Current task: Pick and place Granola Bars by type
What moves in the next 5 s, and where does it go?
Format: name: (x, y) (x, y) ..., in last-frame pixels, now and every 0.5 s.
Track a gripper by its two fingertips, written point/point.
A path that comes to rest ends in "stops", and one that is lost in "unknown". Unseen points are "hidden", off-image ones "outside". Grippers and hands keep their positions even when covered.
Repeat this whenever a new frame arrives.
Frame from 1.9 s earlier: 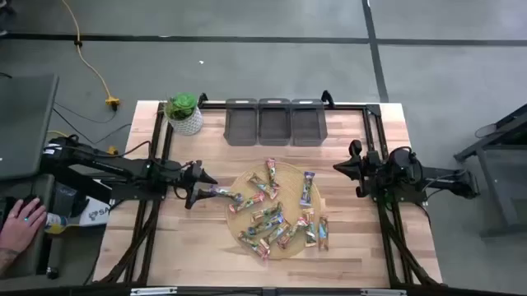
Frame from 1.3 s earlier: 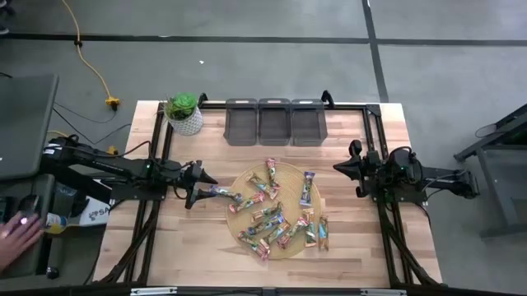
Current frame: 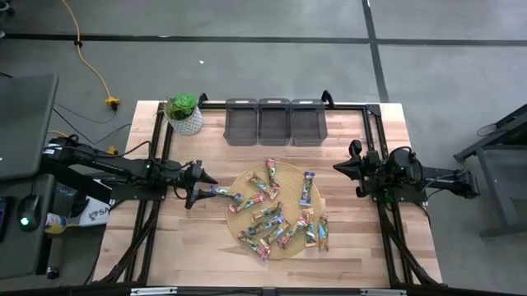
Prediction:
robot's left gripper: (219, 185)/(217, 196) (219, 185)/(217, 196) (218, 185)/(217, 196) (221, 182)/(220, 192) (224, 171)/(222, 182) (223, 172)/(218, 183) (221, 169)/(216, 181) (222, 160)/(219, 173) (209, 147)/(211, 161) (215, 174)/(214, 188) (229, 182)/(225, 195)

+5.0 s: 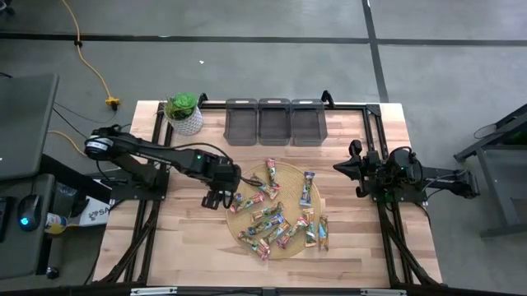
blue granola bar: (225, 193) (225, 193) (225, 193) (225, 193) (225, 193) (225, 192) (226, 191) (229, 179) (232, 140) (230, 110) (227, 79)
robot's left gripper: (229, 182)/(225, 195) (226, 187)/(223, 200) (224, 188)/(222, 200) (223, 188)/(222, 200) (223, 190)/(222, 199) (224, 191)/(223, 196) (224, 191)/(224, 195) (227, 181)/(228, 184) (231, 140)/(233, 143) (213, 92)/(216, 92) (221, 72)/(225, 72)

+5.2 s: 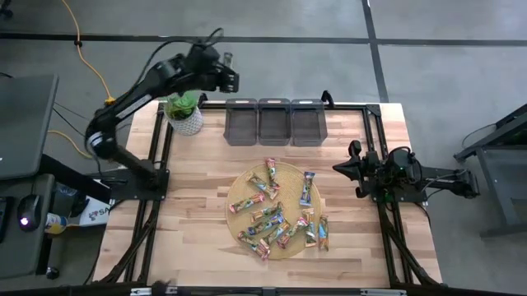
blue granola bar: (226, 67) (230, 92) (234, 116) (236, 124) stops
robot's left gripper: (224, 78)/(228, 79) (239, 110)/(243, 110) (235, 121)/(238, 121) (233, 124)/(238, 124) (240, 116)/(248, 117) (255, 109)/(260, 114) (256, 150)/(259, 158) (244, 198)/(245, 209) (222, 204)/(226, 215) (248, 217)/(251, 226) (263, 214)/(266, 224)

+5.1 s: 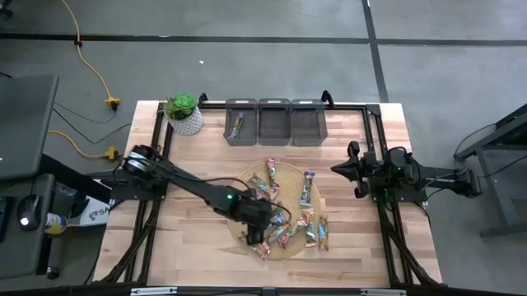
blue granola bar: (266, 224) hidden hidden hidden hidden hidden hidden hidden hidden hidden (241, 122)
robot's left gripper: (263, 215)/(265, 226) (267, 219)/(270, 229) (264, 218)/(269, 227) (263, 217)/(269, 226) (264, 221)/(269, 230) (263, 222)/(268, 230) (264, 225)/(267, 229) (270, 227)/(271, 231) (280, 216)/(281, 220) (274, 170)/(277, 174) (225, 114)/(230, 116)

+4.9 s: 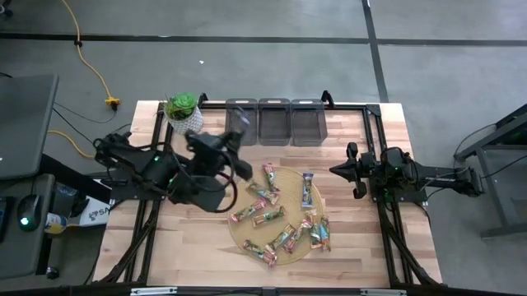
robot's left gripper: (232, 122)/(237, 125) (229, 79)/(234, 79) (236, 99)/(240, 98) (237, 117)/(241, 117) (239, 119)/(245, 118) (257, 113)/(263, 113) (294, 123)/(298, 123) (302, 162)/(306, 161) (313, 172)/(318, 172) (311, 173)/(319, 173) (312, 190)/(319, 190)

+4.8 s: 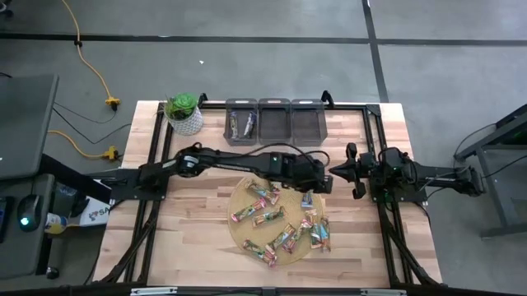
robot's left gripper: (315, 185)/(323, 185) (308, 189)/(315, 189) (307, 184)/(313, 185) (304, 180)/(318, 184) (304, 179)/(317, 182) (302, 184)/(315, 187) (302, 186)/(315, 188) (302, 188)/(313, 190) (304, 189)/(311, 190) (307, 188)/(312, 189) (311, 186)/(315, 187)

